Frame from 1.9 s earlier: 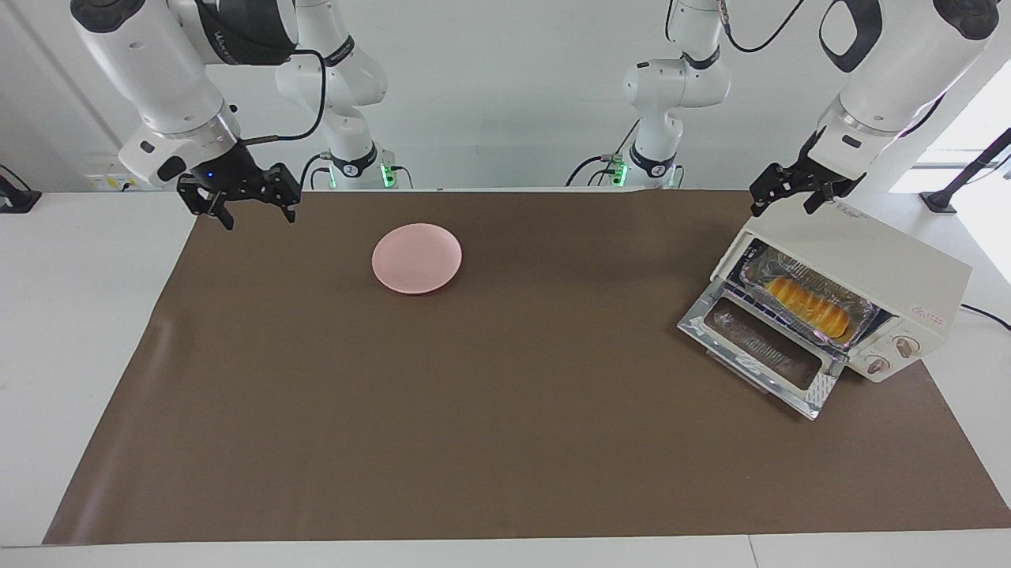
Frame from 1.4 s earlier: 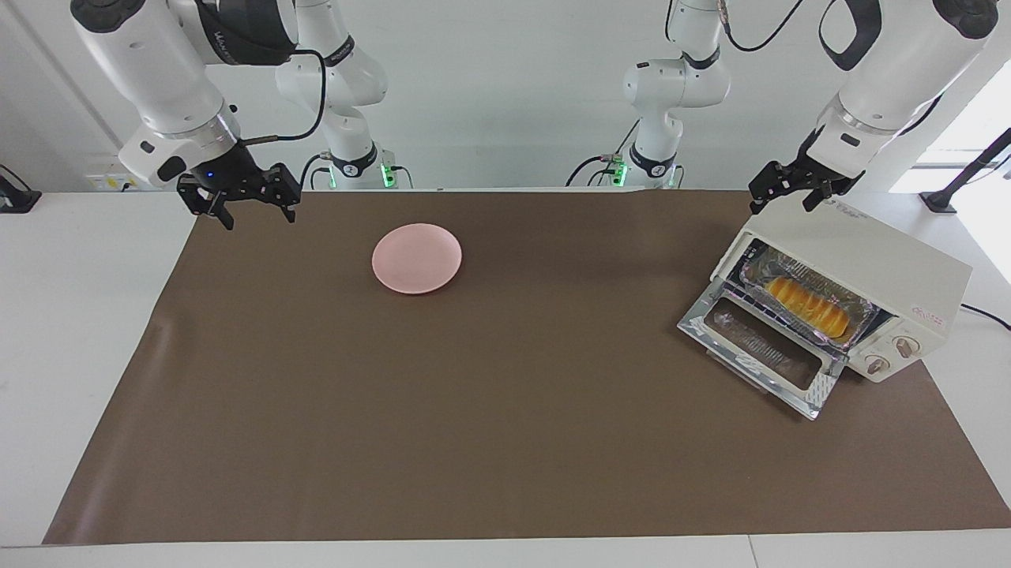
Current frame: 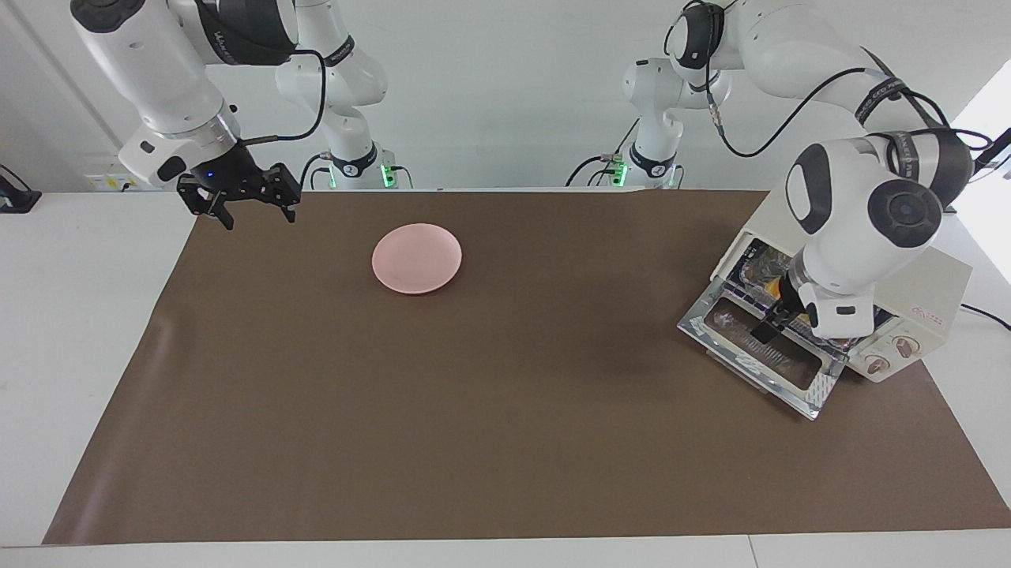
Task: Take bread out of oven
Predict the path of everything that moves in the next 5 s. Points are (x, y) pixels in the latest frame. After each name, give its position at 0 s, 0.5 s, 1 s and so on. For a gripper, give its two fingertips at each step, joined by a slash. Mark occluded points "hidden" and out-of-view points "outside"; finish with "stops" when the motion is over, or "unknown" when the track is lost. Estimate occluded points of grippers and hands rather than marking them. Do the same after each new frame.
foil tray: (806, 300) (806, 300) (806, 300) (806, 300) (804, 306) (744, 330) (608, 334) (551, 326) (545, 325) stops
yellow ridged bread: (809, 308) (809, 308) (809, 308) (808, 308) (806, 316) (745, 340) (602, 345) (542, 336) stops
robot's left gripper: (763, 334)/(794, 298) (769, 335)/(797, 300) (762, 333)/(789, 300) (760, 337)/(785, 310) (777, 323)/(778, 321) (726, 351)/(728, 349) (561, 335)/(563, 334) (513, 324)/(515, 324) (497, 326)/(532, 323) (624, 313)/(669, 298) (769, 262)/(813, 247)
robot's right gripper: (232, 224)/(289, 218) (232, 224)/(289, 218) (232, 224)/(289, 218) (232, 224)/(289, 218) (234, 224)/(291, 218) (234, 223)/(291, 216) (234, 220)/(291, 213) (233, 218)/(290, 212) (236, 218)/(292, 212) (324, 245)/(377, 241) (428, 296)/(474, 297)

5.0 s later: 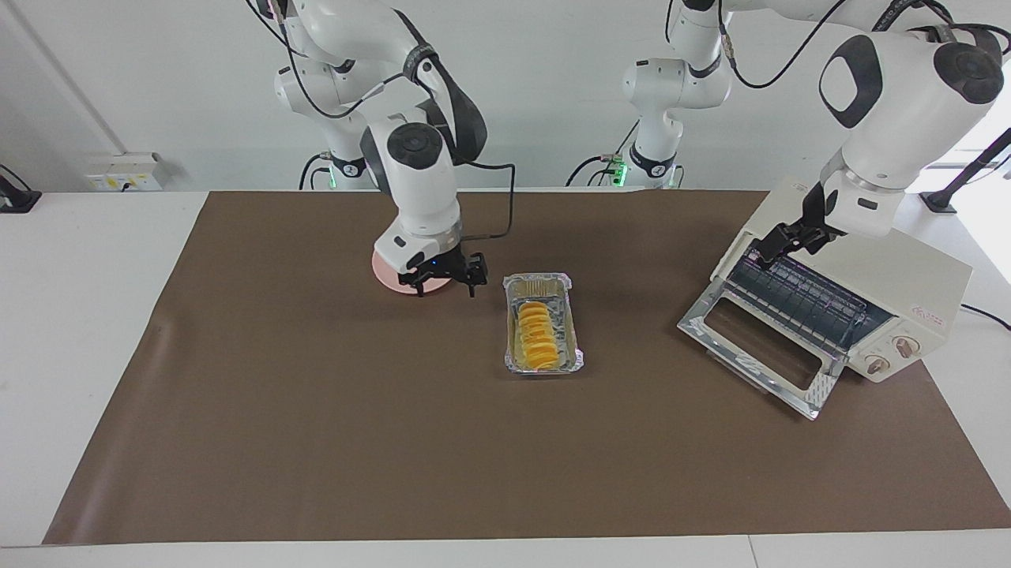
foil tray: (542, 325) (542, 325) (542, 325) (541, 326) (527, 331) (464, 343) (403, 358) (389, 364) stops
yellow ridged bread: (537, 336) (537, 336) (537, 336) (536, 337) (522, 342) (460, 353) (402, 368) (390, 374) stops
robot's left gripper: (767, 264)/(811, 249) (765, 243)/(810, 229) (759, 214)/(805, 204) stops
robot's right gripper: (423, 294)/(470, 295) (469, 333)/(513, 337) (478, 336)/(518, 339) (499, 339)/(510, 339) (503, 340)/(504, 340) (424, 349)/(425, 349) (362, 374)/(363, 374) (349, 369)/(366, 369) (338, 358)/(385, 359) (360, 362)/(405, 363) (374, 370)/(404, 371)

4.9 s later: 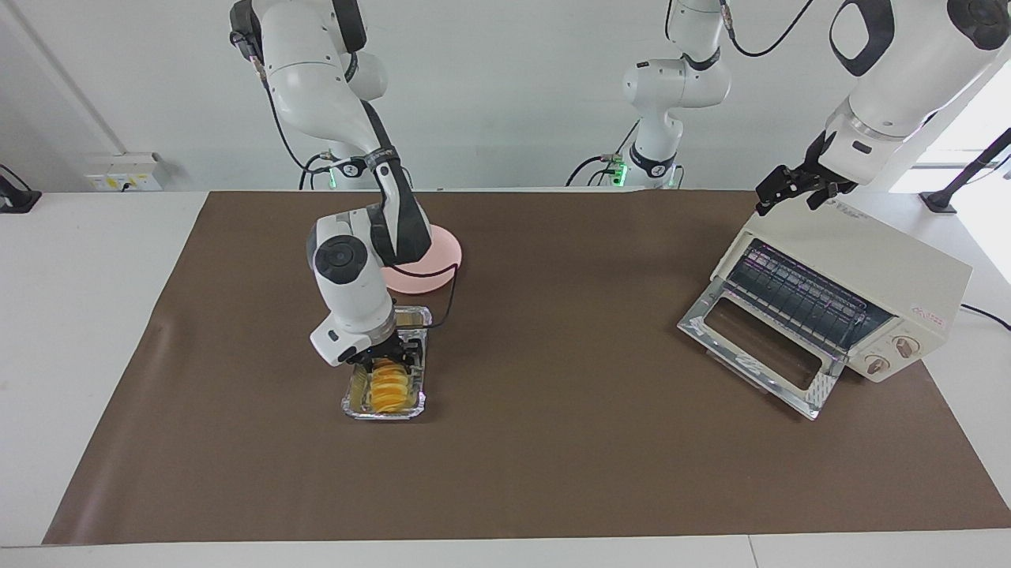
yellow ridged bread: (389, 377) (386, 375) (379, 351) (386, 299) (407, 263) (415, 261) (424, 262) stops
robot's right gripper: (370, 369)/(407, 370) (381, 369)/(389, 369) (374, 348)/(378, 348) (384, 282)/(388, 282) (410, 248)/(414, 248) (414, 253)/(418, 253) (421, 255)/(425, 255) (405, 252)/(439, 252) (314, 246)/(363, 242) (249, 196)/(305, 189) (237, 208)/(292, 202)

